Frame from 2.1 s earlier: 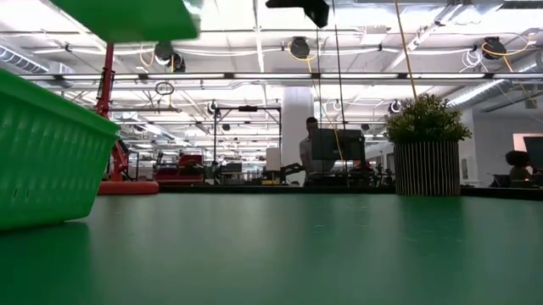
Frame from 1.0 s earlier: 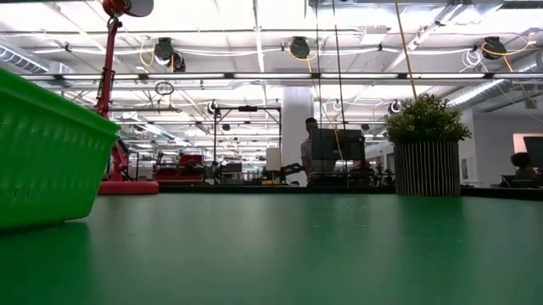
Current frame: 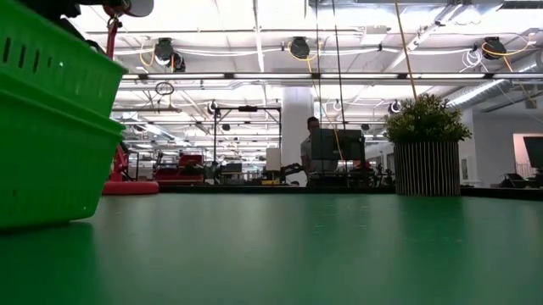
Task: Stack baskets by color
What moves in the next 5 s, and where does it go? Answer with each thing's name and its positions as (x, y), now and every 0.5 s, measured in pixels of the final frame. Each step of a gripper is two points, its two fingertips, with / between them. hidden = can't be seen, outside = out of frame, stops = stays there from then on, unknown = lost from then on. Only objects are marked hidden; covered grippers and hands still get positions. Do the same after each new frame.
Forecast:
green plastic basket: (51, 95) (51, 85) (51, 125) (51, 136) stops
robot's left gripper: (18, 88)/(17, 87) (21, 69)/outside outside outside outside (146, 35)/(146, 35) (143, 45)/(143, 45) (148, 51)/(148, 50) (151, 54)/(151, 53) (149, 60)/(149, 60) (133, 70)/(133, 70)
robot's right gripper: outside outside outside outside outside (384, 10)/(384, 10) (405, 42)/(405, 42) (422, 43)/(422, 43) (428, 43)/(428, 43) (428, 80)/(428, 80) (427, 61)/(427, 61)

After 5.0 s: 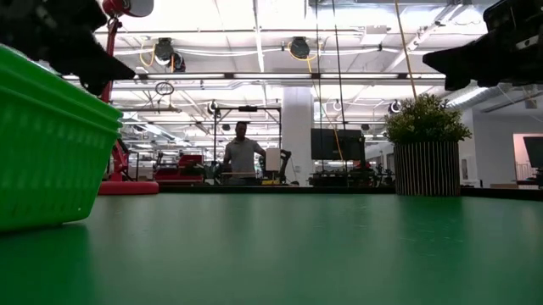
robot's left gripper: (133, 70)/(133, 70) (118, 78)/(117, 78) (112, 75)/(111, 75) (124, 65)/(124, 65) (114, 62)/(114, 62) stops

